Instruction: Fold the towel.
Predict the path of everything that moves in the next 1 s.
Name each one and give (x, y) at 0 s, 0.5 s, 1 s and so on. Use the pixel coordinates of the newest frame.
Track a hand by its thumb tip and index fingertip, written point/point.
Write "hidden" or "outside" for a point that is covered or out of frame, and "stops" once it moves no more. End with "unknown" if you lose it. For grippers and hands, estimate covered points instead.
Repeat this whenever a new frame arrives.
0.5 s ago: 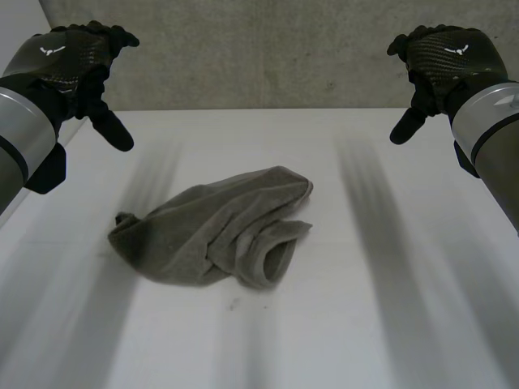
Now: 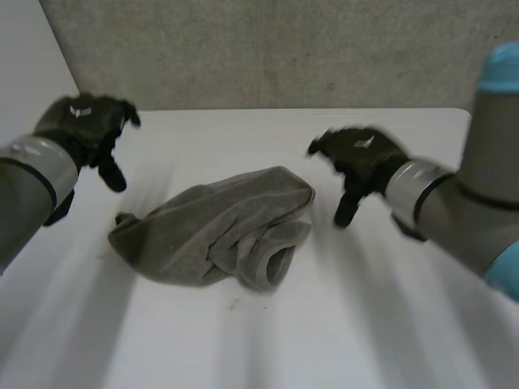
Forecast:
gray towel: (219, 229) (219, 229) (247, 169)
left robot hand: (120, 188)/(138, 124) (101, 258)/(123, 191) (145, 259)/(174, 191)
right robot hand: (341, 224)/(310, 152) (264, 276)/(239, 246) (298, 82)/(289, 62)

